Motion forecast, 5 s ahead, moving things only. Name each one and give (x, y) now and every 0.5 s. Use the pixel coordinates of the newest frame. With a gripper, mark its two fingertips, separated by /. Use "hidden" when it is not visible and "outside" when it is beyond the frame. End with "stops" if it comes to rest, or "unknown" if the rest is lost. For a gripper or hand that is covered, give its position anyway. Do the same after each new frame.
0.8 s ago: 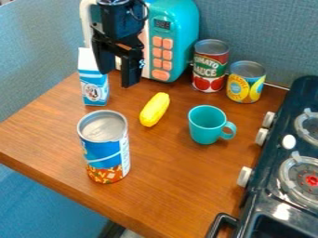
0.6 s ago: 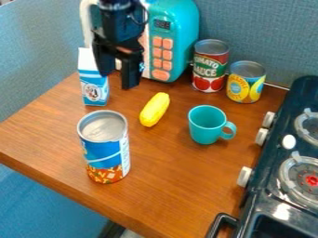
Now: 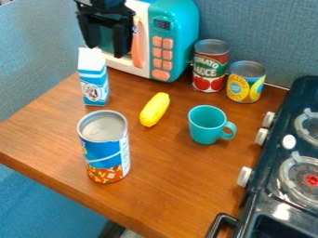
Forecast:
blue and white milk carton: (93, 78) (93, 78) (93, 78) (93, 78) (93, 78) (93, 77) (93, 77) (92, 79) (69, 73) (40, 98) (40, 103)
black robot gripper: (93, 46)/(121, 56) (73, 46)/(105, 49) (67, 44)/(99, 47) (72, 46)/(103, 50) (75, 51)/(106, 56) (73, 54)/(104, 59) (76, 59)/(104, 63) (76, 65)/(103, 68) (51, 54)/(76, 61) (25, 77)/(44, 86) (24, 82)/(43, 93)

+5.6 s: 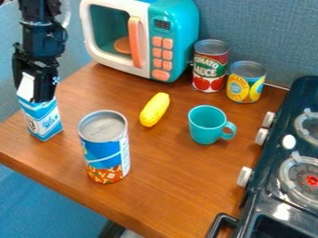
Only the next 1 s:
black robot gripper: (23, 89)/(42, 101) (16, 85)/(38, 95) (19, 59)/(43, 70)

